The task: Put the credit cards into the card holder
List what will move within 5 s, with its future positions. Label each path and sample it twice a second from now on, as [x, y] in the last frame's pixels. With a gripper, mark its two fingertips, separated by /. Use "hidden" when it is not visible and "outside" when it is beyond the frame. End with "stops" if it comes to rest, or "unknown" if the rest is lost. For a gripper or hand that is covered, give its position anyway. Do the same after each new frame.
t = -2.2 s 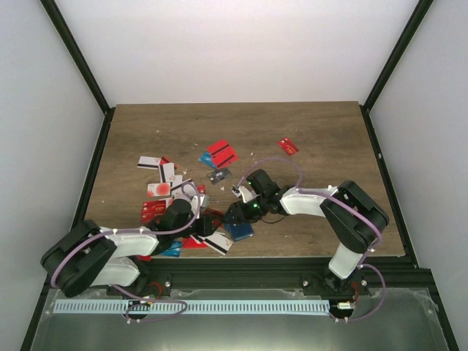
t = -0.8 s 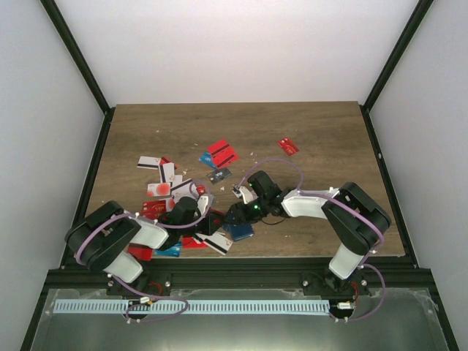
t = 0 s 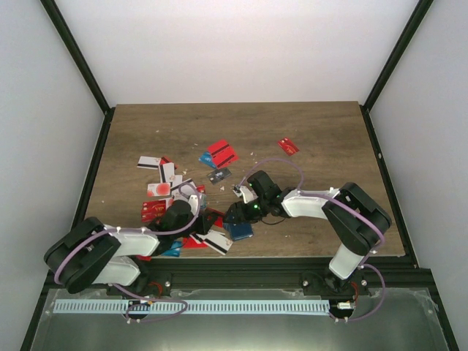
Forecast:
blue card holder: [238, 227] [238, 227] [238, 227] [239, 227] [240, 225] [242, 224] [243, 223] [243, 221] [243, 219] [243, 217] [241, 212]
robot's left gripper: [216, 216]/[217, 216] [231, 201]/[232, 201] [234, 210]/[235, 210] [234, 210]/[235, 210] [234, 210]/[235, 210] [230, 212]/[231, 212] [230, 214]/[230, 214] [230, 214]/[231, 214] [230, 214]/[231, 215] [230, 215]/[231, 215] [230, 220]/[231, 220]
robot's right gripper: [224, 220]/[234, 220] [226, 221]/[234, 220] [228, 220]/[233, 219] [228, 220]/[232, 220] [228, 220]/[229, 220] [232, 219]/[232, 219] [238, 222]/[238, 222] [240, 222]/[240, 222] [241, 219]/[241, 219] [243, 219]/[243, 219] [240, 213]/[240, 213]

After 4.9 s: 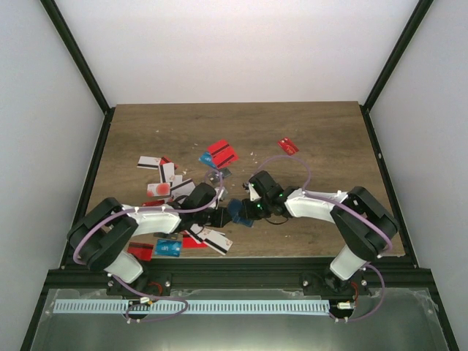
blue card holder: [241, 213] [236, 207] [235, 205] [234, 206] [234, 207] [235, 211] stops
robot's left gripper: [230, 218]/[231, 218] [228, 217]/[229, 217] [231, 207]/[232, 207] [239, 184]/[240, 184] [237, 194]/[238, 194] [232, 202]/[233, 202] [236, 208]/[237, 208] [232, 210]/[233, 211] [228, 214]/[230, 215] [227, 215]/[228, 216] [218, 204]/[225, 205]
robot's right gripper: [241, 214]/[241, 214] [237, 210]/[237, 210] [236, 210]/[236, 210] [236, 210]/[236, 210] [236, 210]/[236, 210] [238, 215]/[238, 215] [238, 217]/[238, 217] [237, 218]/[240, 218] [236, 216]/[241, 216] [234, 210]/[245, 209] [234, 182]/[259, 178]

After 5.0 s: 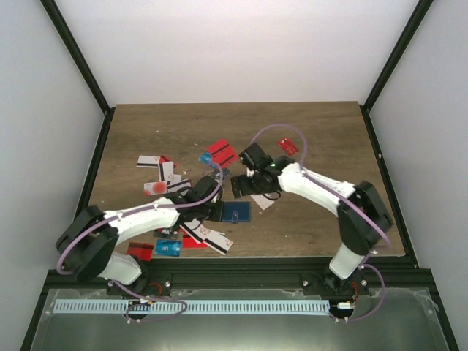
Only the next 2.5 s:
robot's left gripper: [220, 210]/[223, 210] [173, 165]/[203, 166] [123, 183]/[152, 175] [115, 184]/[142, 174] [122, 169]/[147, 163] [124, 164]/[150, 159]
robot's right gripper: [234, 190]/[258, 186] [264, 162]/[293, 156] [295, 162]/[324, 164] [302, 170]/[329, 171] [309, 163]/[335, 163] [305, 164]/[331, 162]

